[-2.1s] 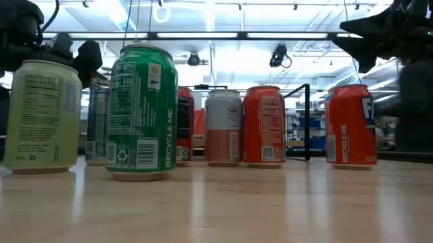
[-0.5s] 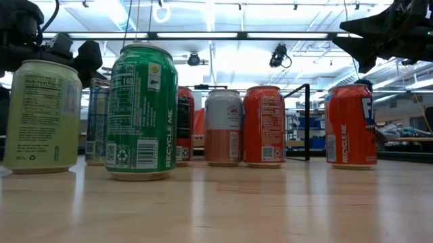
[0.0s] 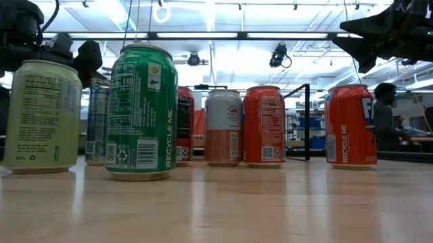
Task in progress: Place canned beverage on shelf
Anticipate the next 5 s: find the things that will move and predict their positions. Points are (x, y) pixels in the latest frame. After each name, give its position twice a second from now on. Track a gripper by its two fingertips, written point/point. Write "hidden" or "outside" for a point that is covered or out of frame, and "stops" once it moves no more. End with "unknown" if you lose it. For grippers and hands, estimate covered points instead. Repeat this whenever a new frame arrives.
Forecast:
robot's left gripper: (106, 83)/(108, 82) (106, 83)/(108, 82) (106, 82)/(108, 80) (108, 82)/(110, 80) (121, 56)/(121, 53) (113, 22)/(112, 20) (127, 27)/(127, 25) (142, 30)/(142, 20) (143, 25)/(143, 15) stops
robot's right gripper: (339, 26)/(331, 40) (339, 26)/(331, 40) (339, 26)/(331, 40) (339, 26)/(331, 40) (339, 26)/(331, 40) (342, 12)/(334, 29) (318, 36)/(314, 48) (309, 56)/(302, 67) (322, 63)/(303, 78) (365, 97)/(330, 104) (375, 120)/(343, 125)

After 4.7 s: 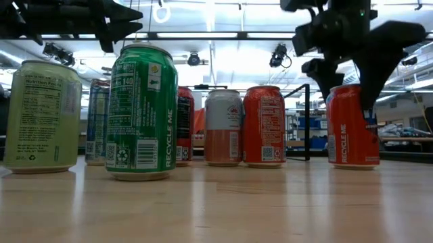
red Fanta can: (353, 127) (357, 127) (314, 105) (279, 96) (265, 101) hidden hidden hidden hidden hidden hidden
robot's right gripper: (370, 110)/(334, 114) (367, 119)/(342, 123) (323, 101)/(316, 106) (270, 87)/(273, 90) (260, 105)/(267, 107) (259, 111)/(263, 111) (251, 109)/(256, 110) (251, 111)/(256, 113) (256, 116)/(261, 117) (261, 117)/(265, 117) (263, 117)/(267, 119)

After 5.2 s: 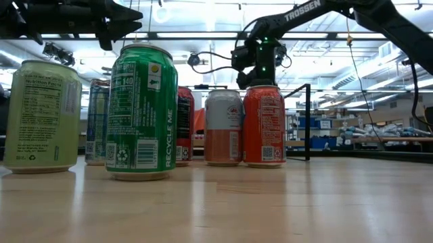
robot's right gripper: (262, 115)/(266, 116) (258, 95)/(261, 94) (241, 71)/(240, 77) (257, 59)/(248, 70) (262, 87)/(251, 92) (267, 107)/(264, 109) (269, 107)/(271, 110) (271, 106)/(269, 111) (267, 105)/(269, 111) (262, 107)/(268, 112) (285, 104)/(256, 110)

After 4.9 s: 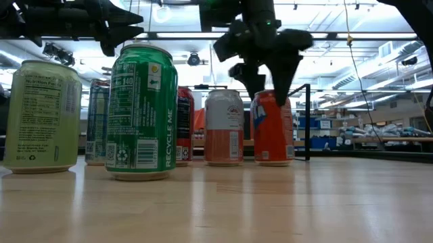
red Fanta can: (273, 128) (270, 128) (269, 128) (270, 128) (275, 128) (276, 127) (275, 127) (277, 127) (279, 127) stops
robot's right gripper: (282, 105)/(259, 110) (286, 103)/(254, 109) (255, 90)/(257, 99) (269, 115)/(276, 121) (285, 123)/(272, 129) (297, 124)/(261, 127) (288, 120)/(266, 125) (267, 116)/(277, 123) (270, 101)/(280, 108) (272, 92)/(286, 97) (279, 118)/(293, 123)

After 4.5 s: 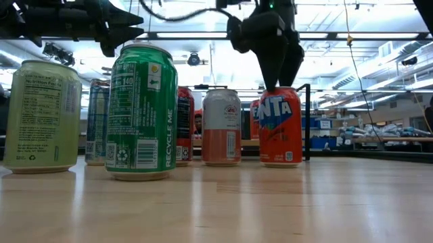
red Fanta can: (281, 127) (281, 127) (282, 127) (280, 127) (273, 127) (273, 127) (273, 127) (277, 119) (276, 111) (270, 104) (268, 106)
robot's right gripper: (272, 92)/(286, 97) (279, 118)/(293, 123) (290, 116)/(287, 123) (302, 119)/(270, 123) (285, 101)/(261, 109) (257, 93)/(268, 105) (262, 114)/(272, 122) (277, 112)/(277, 120) (277, 101)/(265, 105) (275, 98)/(265, 103) (268, 100)/(261, 104)

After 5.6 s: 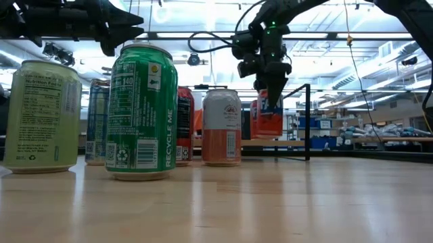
robot's right gripper: (270, 107)/(264, 111) (269, 106)/(263, 111) (276, 109)/(268, 114) (278, 113)/(270, 118) (281, 112)/(270, 115) (264, 90)/(257, 93) (239, 62)/(232, 73) (222, 37)/(217, 59) (207, 68)/(218, 80) (206, 91)/(216, 99) (215, 103)/(221, 109)

